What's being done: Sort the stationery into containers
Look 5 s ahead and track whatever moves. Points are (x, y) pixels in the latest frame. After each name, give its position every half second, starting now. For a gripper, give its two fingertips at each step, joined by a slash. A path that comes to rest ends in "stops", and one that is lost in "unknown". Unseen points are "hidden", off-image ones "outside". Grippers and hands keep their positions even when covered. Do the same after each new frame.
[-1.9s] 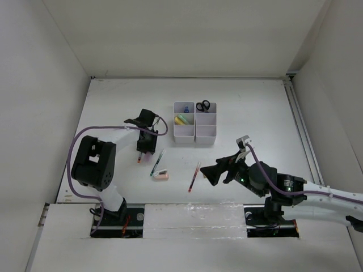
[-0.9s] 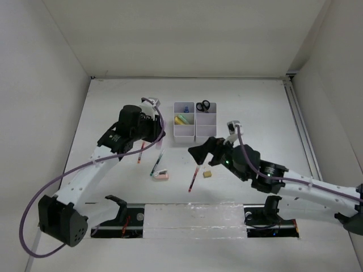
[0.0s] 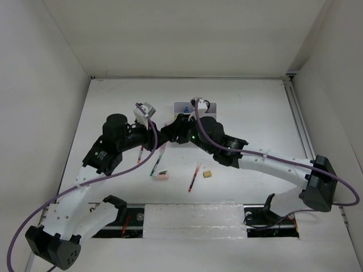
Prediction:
pink highlighter: (164, 139) (164, 137) (182, 119) hidden hidden (191, 113) hidden hidden (184, 120) stops
robot's left gripper: (166, 135)/(168, 137) (160, 132)/(171, 140) (143, 126)/(163, 130) (133, 125)/(155, 126) (135, 126)/(157, 126) (137, 126)/(158, 128) (138, 126)/(159, 128) (138, 126)/(159, 128) (135, 128)/(156, 127) (133, 144)/(154, 143) (135, 154)/(149, 152)
robot's right gripper: (162, 128)/(169, 128) (161, 129)/(164, 128) (182, 106)/(186, 105) (181, 109)/(185, 107) (183, 104)/(187, 102) (186, 103)/(189, 101) (182, 106)/(186, 104) (180, 117)/(193, 109) (180, 110)/(200, 103) (199, 118)/(219, 111) (200, 125)/(219, 117)

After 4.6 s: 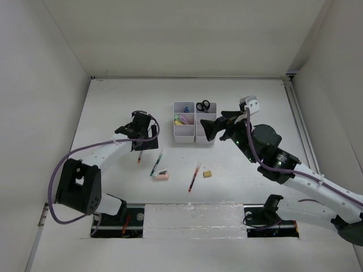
orange pen: (142, 150) (142, 150) (147, 150) (152, 139) (157, 130) (158, 131) (166, 123) (190, 109) (208, 106) (210, 113) (206, 121)
robot's left gripper: (133, 148)/(153, 146) (137, 152)/(147, 150) (145, 149)/(145, 149) (153, 128)/(154, 129) (157, 131)/(158, 131) (158, 132)/(158, 132) (148, 128)/(165, 134) stops
robot's right gripper: (201, 119)/(221, 111) (201, 125)/(219, 116) (205, 122)/(223, 114) (185, 123)/(196, 118) (156, 119)/(165, 115) (154, 122)/(155, 121) (160, 115)/(161, 114) (194, 98)/(196, 97) (206, 96)/(208, 95) (205, 102)/(209, 100) (201, 108)/(215, 100)

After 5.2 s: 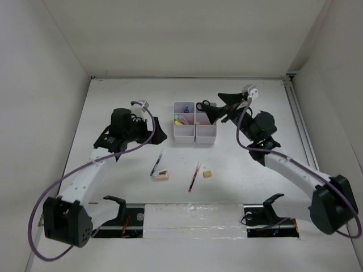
green pen: (157, 163) (157, 163) (157, 163) (157, 161) (164, 154) (171, 147) (168, 146) (171, 134) (188, 120) (209, 109) (210, 118)
pink and white mini stapler: (161, 175) (161, 175) (161, 175) (171, 175) (180, 176) stops
robot's left gripper: (149, 134)/(166, 136) (157, 159)/(175, 160) (151, 161)/(168, 161) (159, 159)/(159, 159) (157, 148)/(158, 148) (173, 140)/(174, 141) (171, 140)/(172, 140) (158, 135)/(178, 146) (153, 136)/(174, 146) (155, 138)/(175, 148) (156, 138)/(176, 149)
robot's right gripper: (203, 103)/(219, 93) (213, 107)/(229, 96) (215, 111)/(231, 99) (218, 111)/(234, 99) (209, 111)/(222, 103) (178, 125)/(187, 119) (168, 129)/(171, 127) (167, 127)/(168, 126) (195, 99)/(197, 98) (206, 97)/(208, 96) (200, 108)/(210, 103)

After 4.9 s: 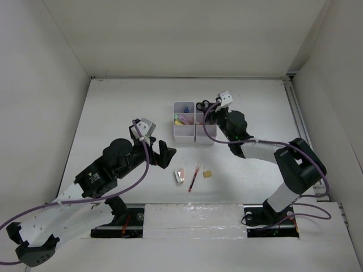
red pen: (194, 177) (194, 177) (194, 177) (194, 177) (194, 177) (194, 177) (197, 178) (197, 167) (200, 147) (199, 144) (200, 141)
robot's left gripper: (156, 138)/(175, 149) (158, 139)/(178, 150) (182, 163)/(201, 174) (185, 174)/(203, 184) (190, 175)/(205, 183) (193, 180)/(200, 183) (198, 181)/(198, 181) (194, 178)/(195, 178) (198, 152)/(199, 152) (198, 148)/(199, 148) (189, 145)/(209, 156)
robot's right gripper: (202, 107)/(209, 104) (204, 105)/(223, 97) (228, 106)/(247, 101) (228, 116)/(246, 111) (226, 118)/(243, 112) (227, 118)/(244, 113) (229, 119)/(245, 113) (228, 116)/(244, 114) (207, 126)/(220, 122) (197, 135)/(203, 131) (197, 133)/(198, 132)

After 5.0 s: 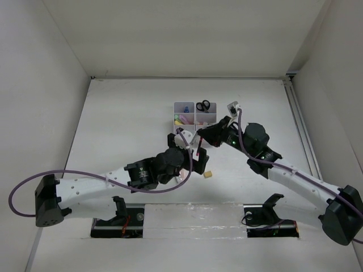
red pen: (200, 141) (203, 116) (205, 111) (204, 119) (203, 122) stops
pink and white mini stapler: (180, 176) (180, 176) (180, 176) (180, 176) (180, 176) (180, 176) hidden hidden hidden (183, 164) (182, 162)
robot's left gripper: (188, 146)/(208, 156) (167, 150)/(188, 157) (169, 155)/(189, 162) (168, 155)/(189, 161) (165, 163)/(186, 163) (170, 171)/(191, 169) (172, 180)/(192, 178) (174, 181)/(186, 179) (183, 179)/(188, 179) (178, 168)/(183, 169) (182, 168)/(188, 169)
robot's right gripper: (197, 130)/(199, 129) (196, 104)/(197, 103) (201, 100)/(203, 99) (197, 114)/(211, 107) (204, 108)/(221, 99) (211, 122)/(227, 117) (210, 125)/(227, 120) (210, 126)/(226, 120) (207, 127)/(222, 122) (190, 151)/(196, 144) (180, 161)/(185, 154)

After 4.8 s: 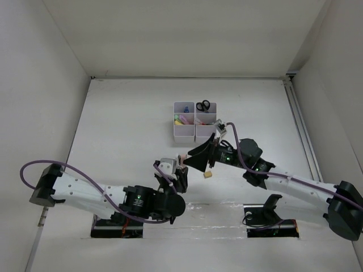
pink and white mini stapler: (182, 162) (183, 163) (178, 161) (174, 139) (183, 123) (183, 122) (182, 125) (184, 127) stops
robot's left gripper: (180, 166)/(186, 167) (182, 168)/(188, 169) (165, 164)/(188, 168) (154, 175)/(177, 178) (144, 176)/(163, 174) (150, 178)/(171, 178) (151, 174)/(170, 173) (153, 175)/(173, 175) (153, 174)/(172, 174) stops
robot's right gripper: (183, 160)/(188, 152) (179, 161)/(180, 159) (174, 157)/(176, 155) (168, 133)/(172, 129) (179, 121)/(184, 118) (179, 119)/(184, 116) (179, 124)/(182, 120) (178, 131)/(180, 126) stops

